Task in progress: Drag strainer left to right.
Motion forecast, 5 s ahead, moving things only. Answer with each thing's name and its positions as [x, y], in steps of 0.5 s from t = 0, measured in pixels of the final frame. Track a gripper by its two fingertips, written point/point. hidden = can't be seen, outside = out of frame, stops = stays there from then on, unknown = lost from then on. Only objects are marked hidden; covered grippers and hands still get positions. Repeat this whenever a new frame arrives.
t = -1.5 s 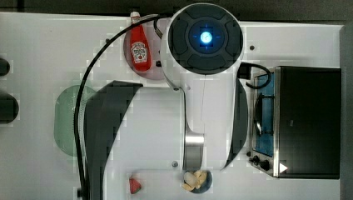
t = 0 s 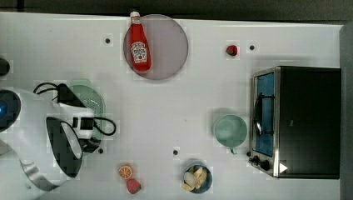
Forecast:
green oval strainer: [80, 120] [80, 120] [80, 120] [81, 120] [86, 118] [92, 117] [112, 119] [127, 118] [147, 117] [165, 118] [181, 123]
gripper: [91, 141]/[73, 119] [78, 136]/[72, 111] [79, 131]/[77, 108] [99, 135]/[98, 113] [107, 130]/[107, 108] [112, 125]/[113, 102] [129, 129]/[131, 107] [143, 126]/[145, 103] [165, 124]/[167, 103] [181, 127]/[183, 105] [200, 130]/[201, 107]

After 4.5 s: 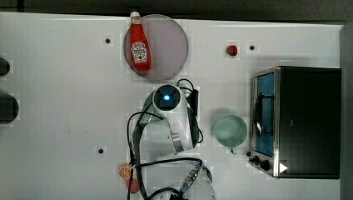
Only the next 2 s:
green oval strainer: [164, 118] [180, 123] [190, 126] stops
gripper: [181, 126]/[182, 104] [199, 130]/[201, 108] [203, 129]/[203, 107] [192, 135]/[184, 110] [195, 158]/[174, 127]

